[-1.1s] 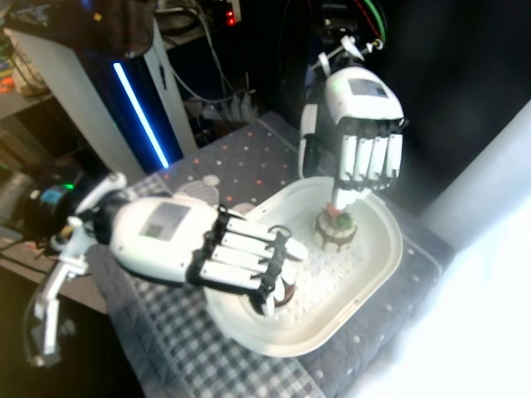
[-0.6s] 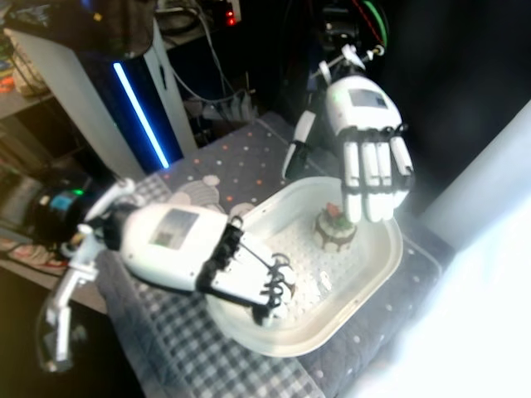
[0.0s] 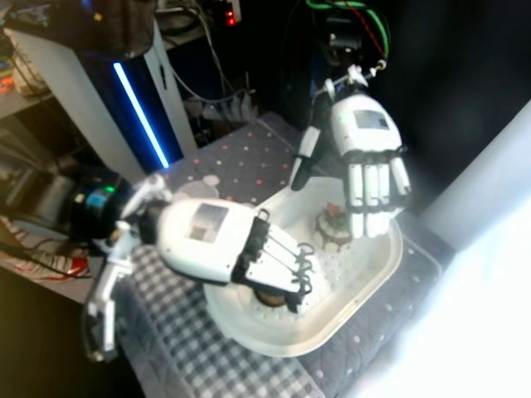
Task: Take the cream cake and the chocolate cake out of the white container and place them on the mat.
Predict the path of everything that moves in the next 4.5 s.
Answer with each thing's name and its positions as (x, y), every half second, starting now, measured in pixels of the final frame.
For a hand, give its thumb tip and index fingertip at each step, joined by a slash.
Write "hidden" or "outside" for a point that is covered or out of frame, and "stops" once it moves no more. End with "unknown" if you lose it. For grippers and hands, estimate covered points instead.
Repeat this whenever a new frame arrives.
cream cake with fruit topping: (335, 229) (335, 229) (334, 225) (331, 211) (320, 188) (296, 158) (261, 159) (248, 162) stops
chocolate cake with cherry: (273, 285) hidden hidden hidden hidden (216, 214) (190, 206) (189, 200) stops
left robot hand: (259, 245)/(309, 274) (258, 260)/(307, 281) (259, 264)/(299, 282) (258, 256)/(286, 271) (241, 220)/(270, 231) (204, 196)/(228, 203) (180, 191)/(200, 201) (171, 184)/(196, 199) (165, 174)/(183, 198) (159, 165)/(168, 197)
right robot hand: (295, 188)/(357, 236) (297, 202)/(346, 252) (311, 213)/(341, 249) (315, 214)/(335, 230) (306, 190)/(323, 206) (284, 159)/(299, 172) (251, 160)/(266, 171) (230, 150)/(255, 182) (253, 136)/(274, 165) (280, 126)/(293, 143)

